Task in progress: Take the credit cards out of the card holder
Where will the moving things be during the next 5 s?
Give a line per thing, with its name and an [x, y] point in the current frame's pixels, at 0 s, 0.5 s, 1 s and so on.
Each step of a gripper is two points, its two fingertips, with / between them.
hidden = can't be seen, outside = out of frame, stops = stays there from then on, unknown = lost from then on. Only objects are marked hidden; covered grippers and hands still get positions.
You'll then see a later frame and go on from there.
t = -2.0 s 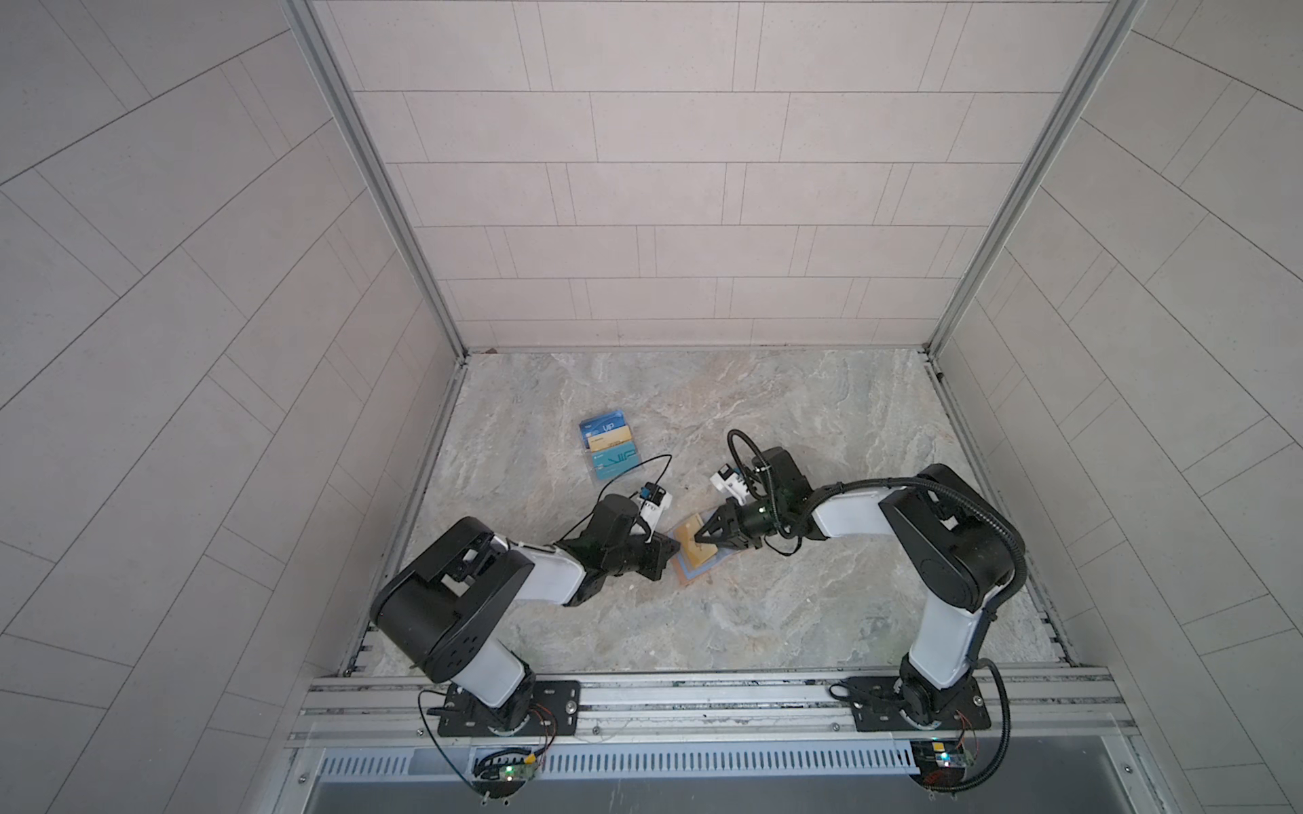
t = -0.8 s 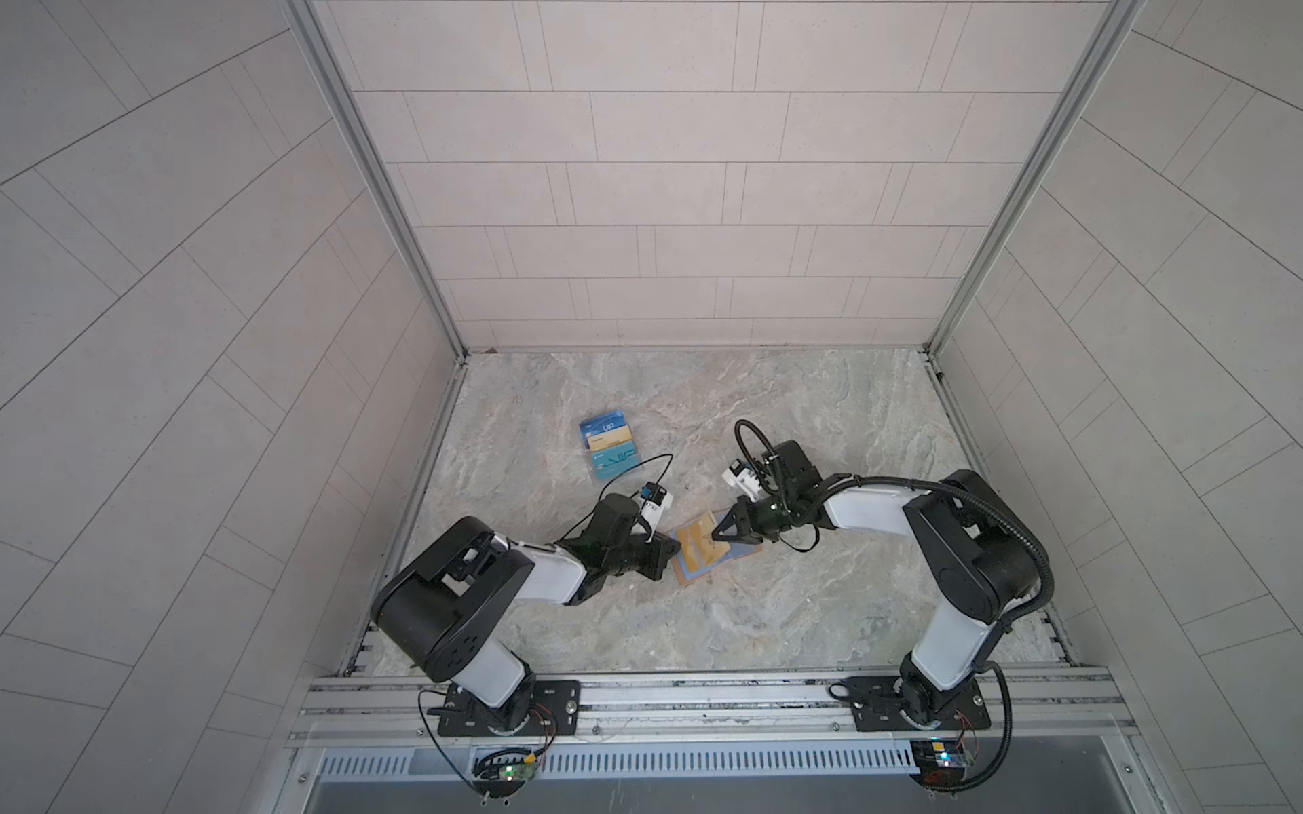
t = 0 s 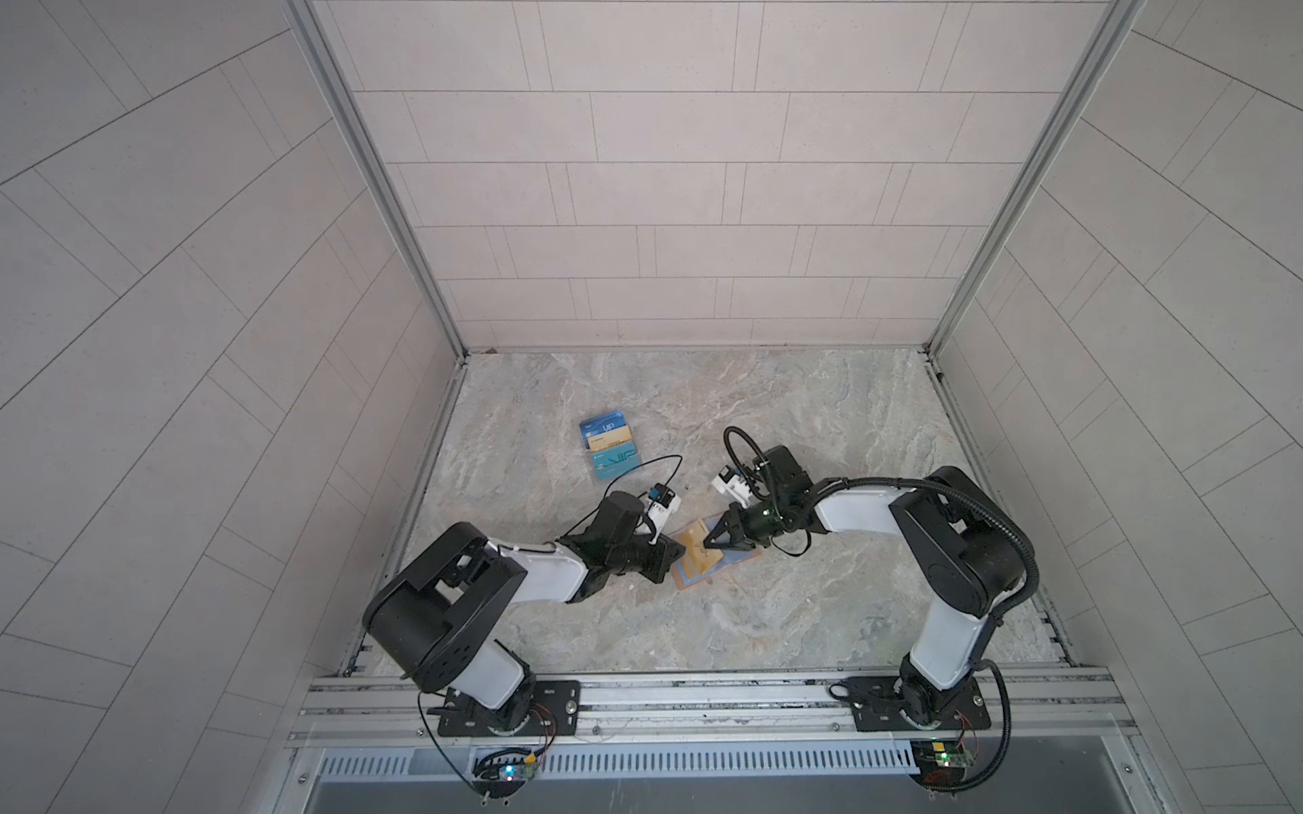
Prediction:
first gold credit card: [698, 547] [697, 549] [696, 549] [699, 548] [704, 546] [709, 545] [711, 545] [715, 543] [731, 533] [737, 532] [726, 528]
left gripper: [686, 547]/[682, 554] [693, 557]/[687, 563] [698, 566]/[692, 572] [700, 566]/[693, 572] [701, 565]/[696, 571] [702, 564]/[698, 570] [702, 564]/[698, 570] [704, 564]/[698, 570] [703, 562]/[698, 568] [702, 549]/[700, 557] [702, 527]/[703, 536]
right gripper: [702, 541]/[706, 547] [700, 541]/[704, 547] [698, 541]/[702, 547] [702, 540]/[705, 546] [709, 540]/[712, 546] [716, 541]/[719, 547] [721, 539]/[724, 545] [725, 537]/[729, 543] [742, 529]/[745, 535] [748, 527]/[751, 534] [737, 524]/[740, 529]

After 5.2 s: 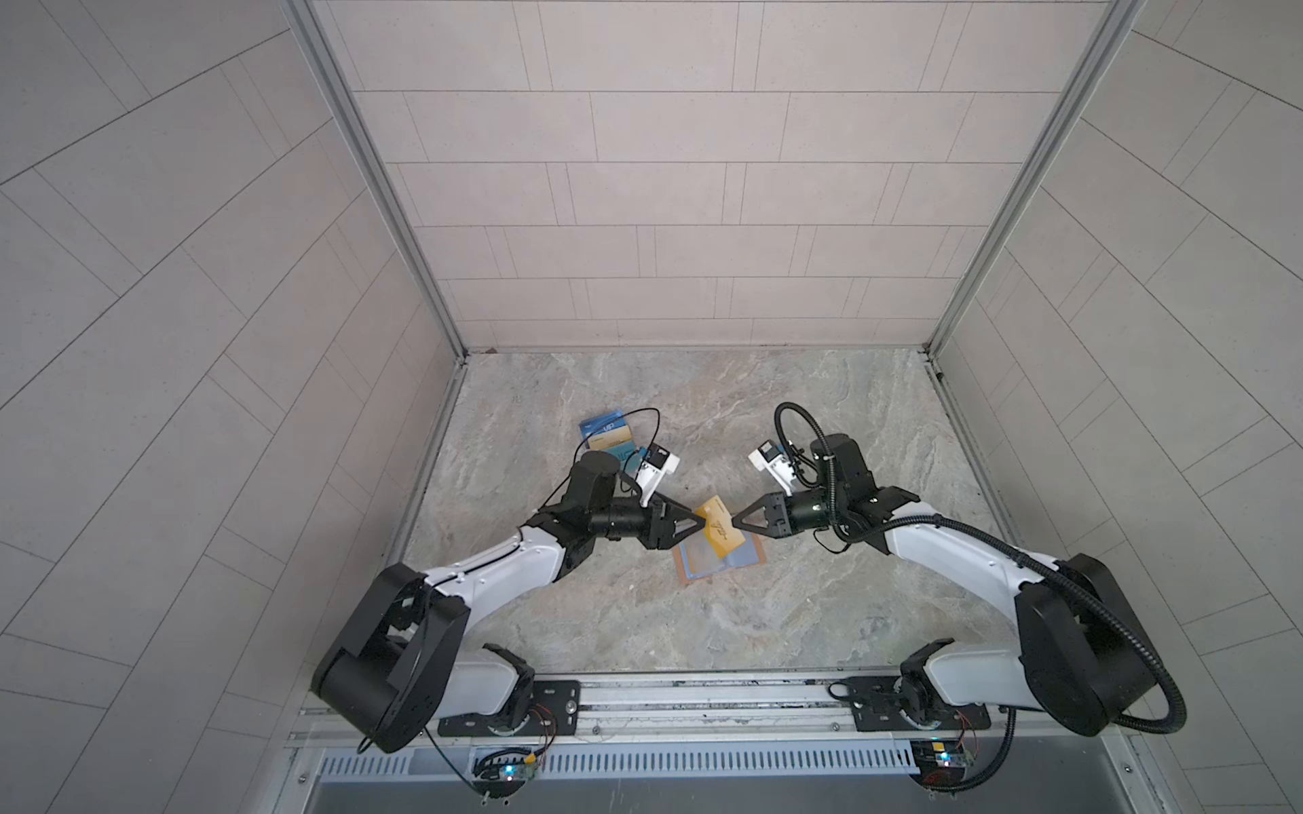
first gold credit card: [719, 525] [716, 532] [713, 533] [710, 514] [713, 480] [716, 460] [711, 463] [707, 476] [697, 529] [691, 546] [690, 546]
left gripper: [702, 517]/[704, 527] [702, 515]/[703, 523] [705, 515]/[705, 521] [704, 500]/[704, 506] [703, 470]/[704, 476] [704, 452]/[706, 458] [696, 450]/[702, 459] [686, 452]/[701, 468] [681, 501]/[692, 517] [686, 529]/[690, 539] [690, 536]/[690, 543]
right gripper: [731, 521]/[733, 525] [728, 525]/[730, 531] [726, 525]/[728, 531] [728, 518]/[730, 526] [727, 505]/[729, 512] [722, 483]/[724, 490] [722, 476]/[724, 483] [721, 485]/[723, 491] [716, 530]/[718, 536] [711, 543]/[715, 549] [711, 540]/[715, 548]

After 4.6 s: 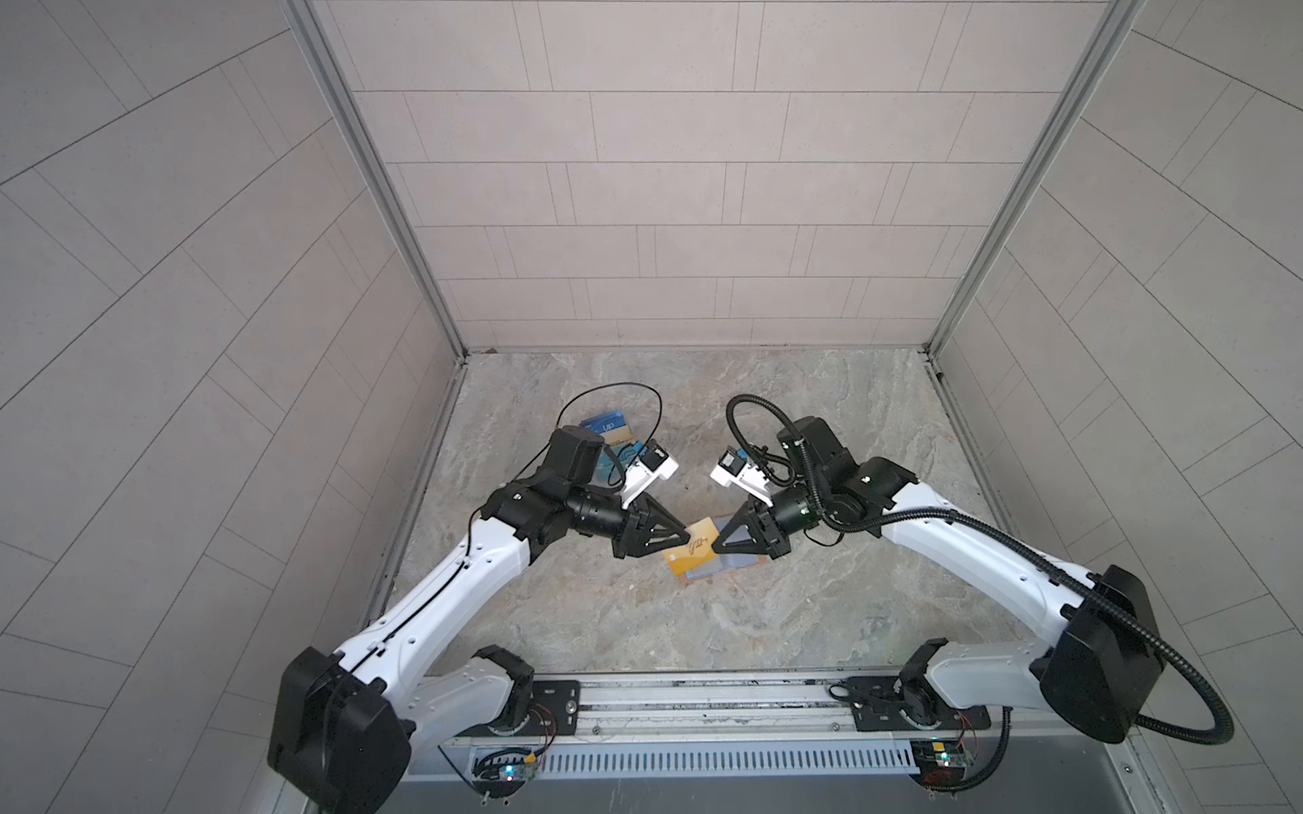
first gold credit card: [690, 547] [690, 545] [651, 489] [613, 433] stops
left gripper: [688, 533]/[690, 541] [690, 537]/[690, 543] [653, 484]/[651, 490] [615, 431]/[611, 438] [617, 427]/[613, 433] [611, 427]/[607, 433] [612, 428]/[608, 434] [612, 429]/[608, 435] [611, 412]/[607, 421] [619, 446]/[614, 456] [641, 508]/[634, 519]
right gripper: [711, 543]/[715, 549] [711, 539]/[715, 547] [723, 531]/[728, 539] [735, 523]/[741, 531] [735, 523]/[741, 531] [737, 523]/[741, 531] [738, 522]/[743, 530] [739, 521]/[744, 529] [741, 519]/[745, 527] [721, 527]/[729, 539] [689, 536]/[700, 554]

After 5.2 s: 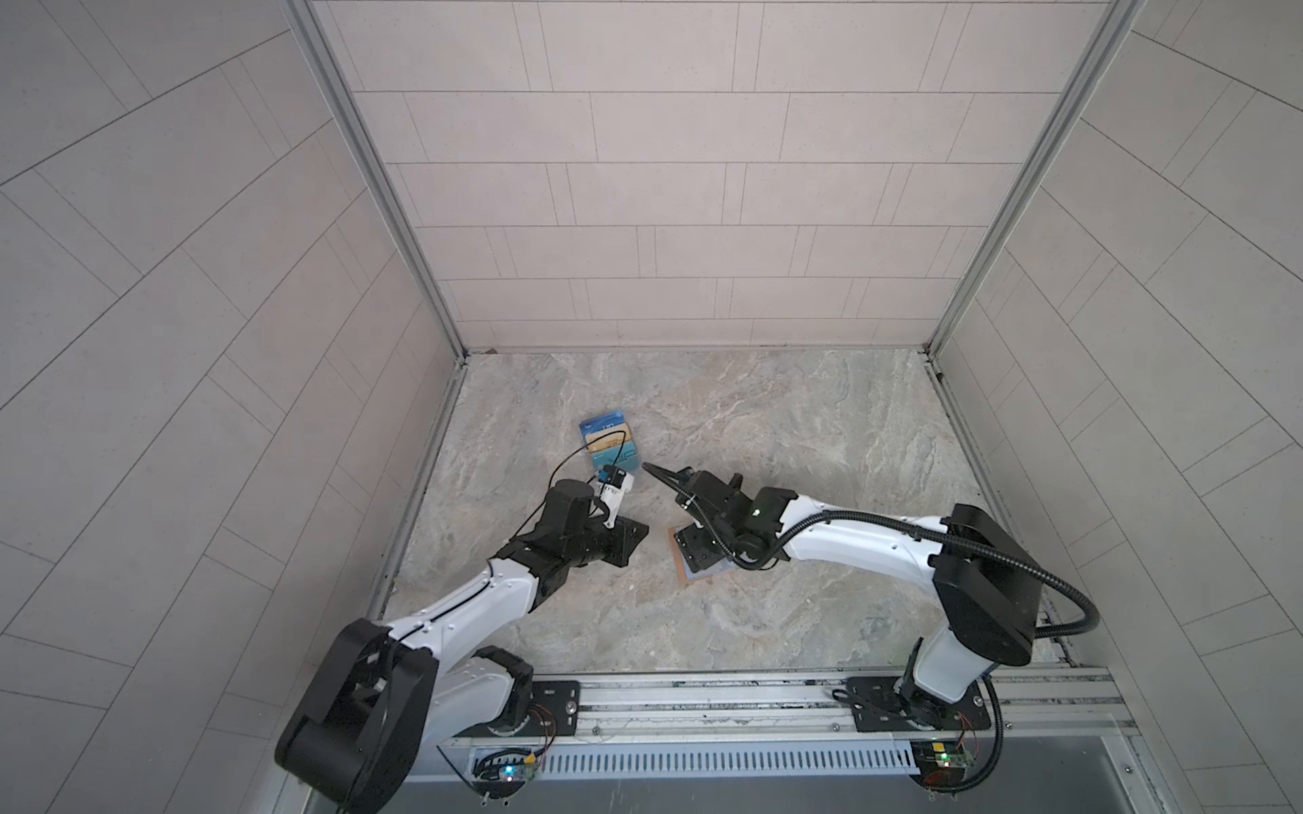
left gripper: [649, 527]/[643, 537] [668, 531]/[662, 541] [673, 534]/[668, 543] [678, 537]/[674, 545] stops
right gripper: [676, 537]/[688, 558] [674, 541]/[684, 562] [676, 542]/[687, 564] [678, 543]/[690, 566] [679, 543]/[692, 566] [681, 543]/[693, 566] [683, 543]/[695, 565] [689, 539]/[701, 563] [704, 533]/[714, 554] [711, 530]/[718, 546] [711, 535]/[717, 543]

